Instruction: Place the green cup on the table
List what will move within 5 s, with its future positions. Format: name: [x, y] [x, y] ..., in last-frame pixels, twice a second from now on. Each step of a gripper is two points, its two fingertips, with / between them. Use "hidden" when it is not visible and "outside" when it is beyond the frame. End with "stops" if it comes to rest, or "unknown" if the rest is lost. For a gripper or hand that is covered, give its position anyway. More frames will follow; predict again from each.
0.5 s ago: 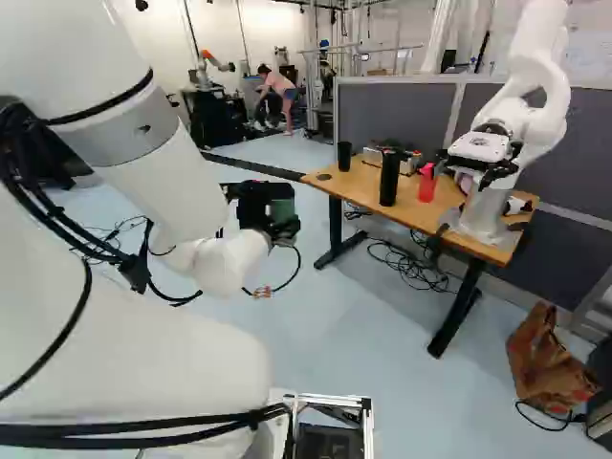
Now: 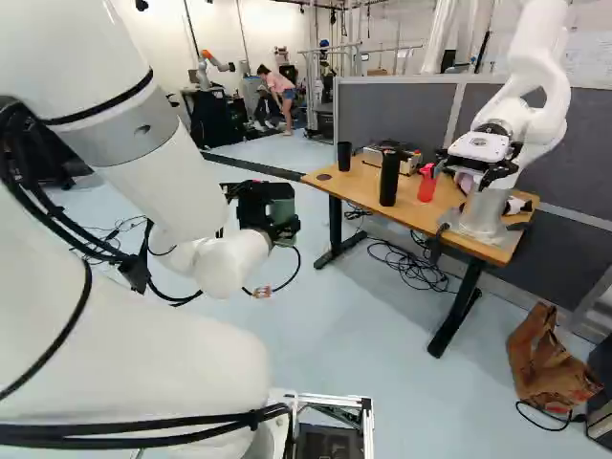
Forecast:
green cup: [282, 222] [282, 222] [282, 222] [285, 215] [293, 206] [304, 198] [318, 192] [333, 189] [346, 191] [352, 198] [353, 208]
black robot gripper: [298, 224]/[274, 216] [298, 224]/[274, 216] [298, 224]/[274, 216] [301, 216]/[277, 209] [308, 208]/[285, 201] [317, 200]/[295, 193] [329, 195]/[309, 188] [343, 193]/[324, 186] [356, 196]/[337, 187] [362, 202]/[343, 193] [362, 211]/[343, 201]

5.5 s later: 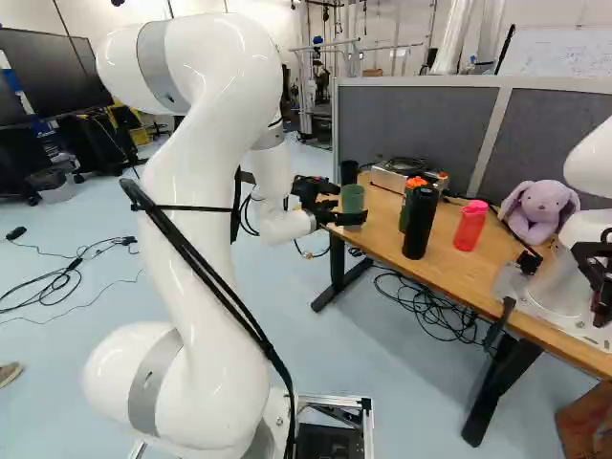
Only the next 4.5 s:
black robot gripper: [367, 215]/[338, 196] [369, 214]/[338, 195] [367, 218]/[336, 198] [365, 222]/[334, 201] [359, 220]/[326, 199] [344, 218]/[311, 199] [332, 221]/[295, 203] [320, 224]/[279, 207] [313, 226]/[271, 209] [312, 227]/[269, 209]

